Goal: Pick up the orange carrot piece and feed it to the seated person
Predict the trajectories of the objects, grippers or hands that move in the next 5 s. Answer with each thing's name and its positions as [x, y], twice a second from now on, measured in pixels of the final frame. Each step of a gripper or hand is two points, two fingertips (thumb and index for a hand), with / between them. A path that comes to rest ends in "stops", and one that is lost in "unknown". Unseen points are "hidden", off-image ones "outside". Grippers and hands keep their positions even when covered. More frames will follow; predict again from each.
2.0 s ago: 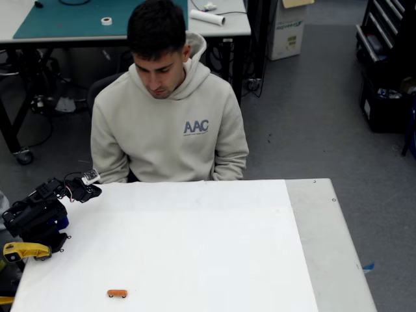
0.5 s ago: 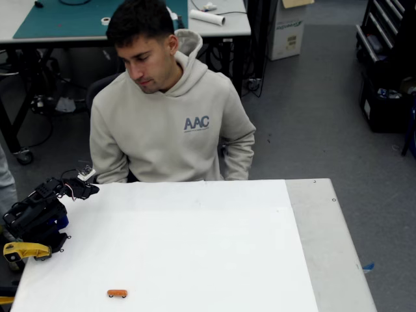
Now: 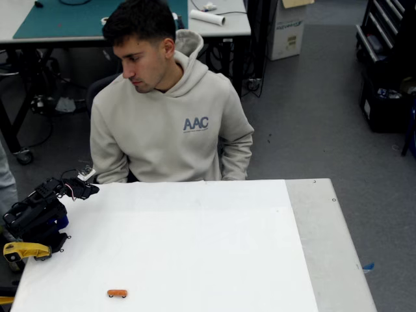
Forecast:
gripper: [100, 189]/[100, 189] [100, 189]/[100, 189] [100, 189]/[100, 189] [100, 189]/[100, 189] [100, 190]/[100, 190] [109, 190]/[109, 190] [129, 206]/[129, 206] [135, 228]/[135, 228] [121, 259]/[121, 259] [118, 275]/[118, 275] [117, 291]/[117, 291]

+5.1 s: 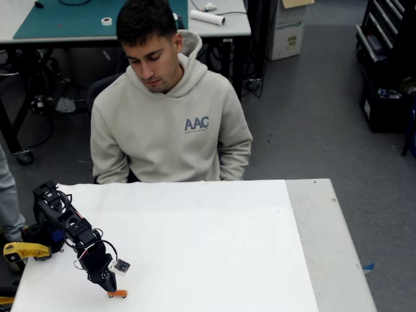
orange carrot piece: [118, 293] [118, 293] [118, 293] [118, 293] [118, 293] [118, 293] [118, 294] [118, 293] [118, 293] [123, 288] [153, 248]
gripper: [116, 291]/[116, 291] [119, 288]/[119, 288] [121, 287]/[120, 289] [117, 289]/[114, 295] [114, 290]/[112, 296] [113, 291]/[110, 297] [113, 290]/[111, 295] [113, 292]/[111, 298] [113, 293]/[111, 296] [116, 290]/[115, 293] [145, 260]/[144, 262]

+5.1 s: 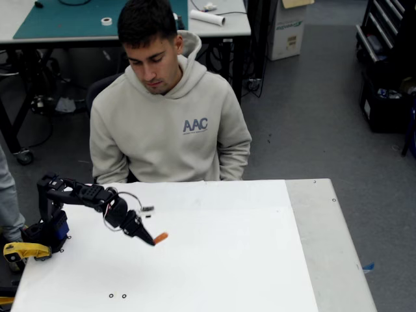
orange carrot piece: [160, 239] [179, 177] [176, 132] [169, 115] [162, 104] [160, 100] [160, 100] [158, 98] [157, 97] stops
gripper: [153, 246]/[153, 248] [177, 186]/[177, 186] [180, 136]/[180, 134] [174, 121]/[174, 119] [166, 106]/[166, 104] [163, 102]/[163, 100] [165, 103]/[164, 101] [163, 102]/[163, 100] [162, 101]/[161, 99] [172, 109]/[169, 101] [173, 113]/[173, 112]

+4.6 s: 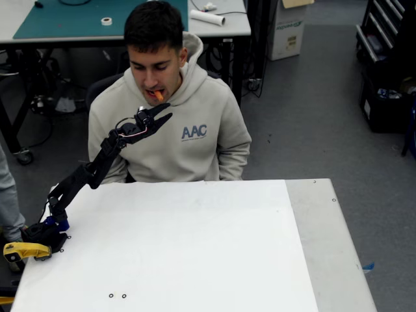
gripper: [173, 111]/[171, 104] [173, 113]/[173, 113] [172, 110]/[172, 110] [156, 104]/[156, 104] [131, 120]/[131, 120] [115, 150]/[115, 150] [106, 154]/[106, 154] [103, 171]/[103, 171] [97, 194]/[97, 194] [96, 197]/[96, 197] [96, 197]/[96, 197]

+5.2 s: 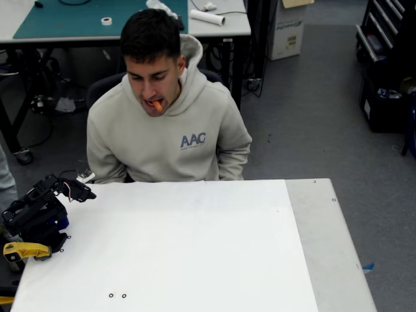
orange carrot piece: [157, 105] [159, 85] [157, 92] [156, 98] [148, 93] [140, 102] [132, 114] [139, 123] [145, 117] [151, 108] [151, 108]
person's hand: outside outside outside [198, 135]/[202, 132] [165, 106]/[168, 104] [148, 107]/[147, 106] [135, 115]/[129, 116] [141, 123]/[136, 125] [147, 118]/[143, 120] [153, 110]/[149, 113] [153, 110]/[150, 113]

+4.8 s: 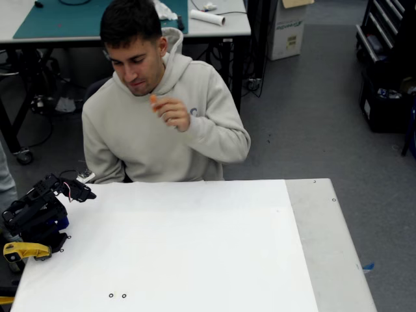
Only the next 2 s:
orange carrot piece: [154, 103] [146, 116] [138, 129] [138, 109] [138, 94]
person's hand: [156, 105]/[153, 108] [149, 117]/[145, 120] [141, 130]/[136, 132] [141, 110]/[136, 111] [140, 94]/[135, 95]

